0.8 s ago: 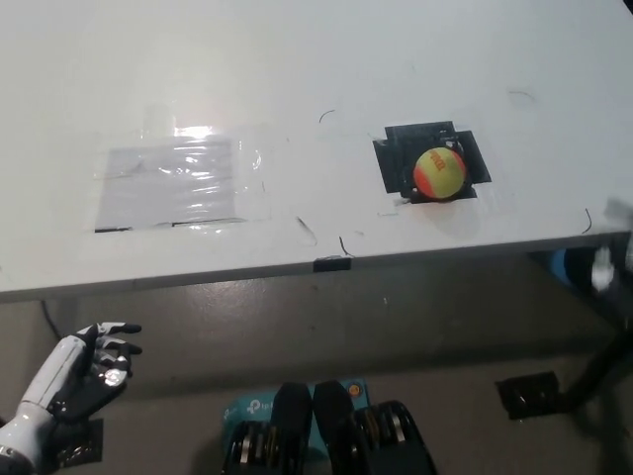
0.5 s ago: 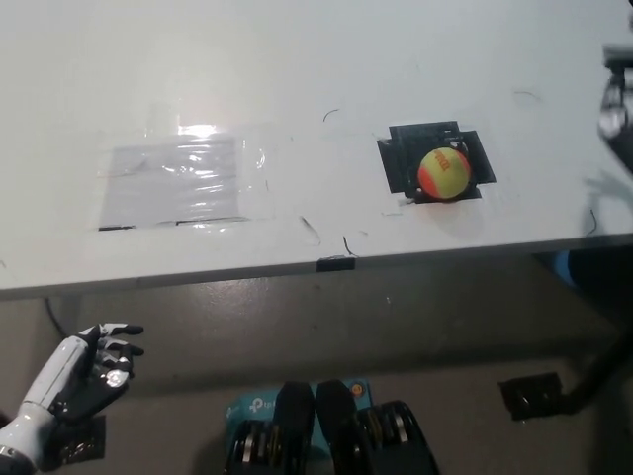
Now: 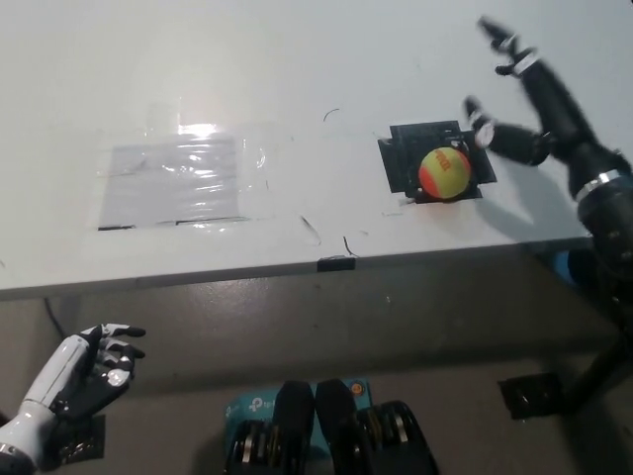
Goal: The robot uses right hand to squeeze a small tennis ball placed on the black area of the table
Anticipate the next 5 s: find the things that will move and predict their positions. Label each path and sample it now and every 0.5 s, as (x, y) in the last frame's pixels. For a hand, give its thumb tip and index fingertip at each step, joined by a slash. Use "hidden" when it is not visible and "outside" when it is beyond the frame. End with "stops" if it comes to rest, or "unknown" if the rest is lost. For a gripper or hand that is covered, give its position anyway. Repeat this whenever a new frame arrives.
yellow and orange tennis ball: (444, 173) (444, 173) (445, 173) (453, 172) (460, 173) (462, 185) (505, 148) (544, 106) (559, 94) (553, 123) (470, 164)
left robot hand: (129, 349)/(144, 332) (130, 344)/(146, 327) (133, 336)/(149, 317) (137, 320)/(152, 298) (140, 307)/(153, 286) (141, 311)/(154, 292) (141, 317)/(153, 300) (142, 319)/(153, 303) (142, 320)/(154, 304) (146, 320)/(155, 305) (141, 326)/(154, 306)
right robot hand: (470, 100)/(482, 21) (441, 169)/(451, 79) (419, 206)/(430, 120) (426, 198)/(436, 131) (445, 195)/(445, 142) (442, 195)/(463, 158) (486, 142)/(510, 115) (535, 91)/(549, 68) (561, 73)/(570, 54) (555, 102)/(563, 85) (454, 160)/(484, 134)

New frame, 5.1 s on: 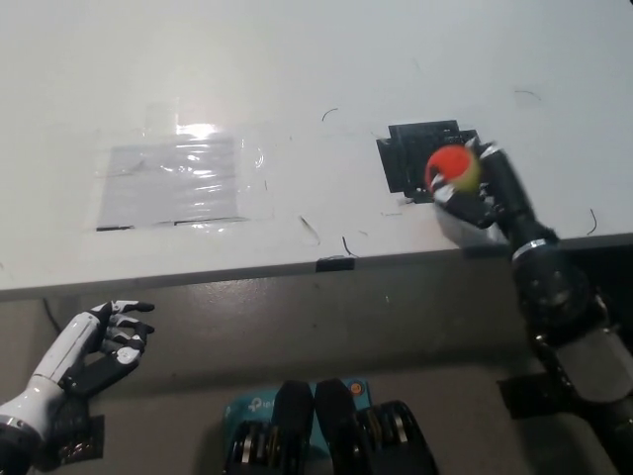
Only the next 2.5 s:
yellow and orange tennis ball: (453, 172) (422, 181) (426, 177) (432, 179) (435, 179) (437, 178)
left robot hand: (140, 328)/(153, 307) (142, 330)/(156, 311) (140, 328)/(156, 306) (141, 330)/(156, 310) (141, 333)/(156, 313) (139, 341)/(154, 323)
right robot hand: (434, 172)/(469, 143) (398, 195)/(409, 147) (402, 192)/(401, 141) (398, 205)/(409, 135) (391, 206)/(406, 114) (408, 193)/(424, 93)

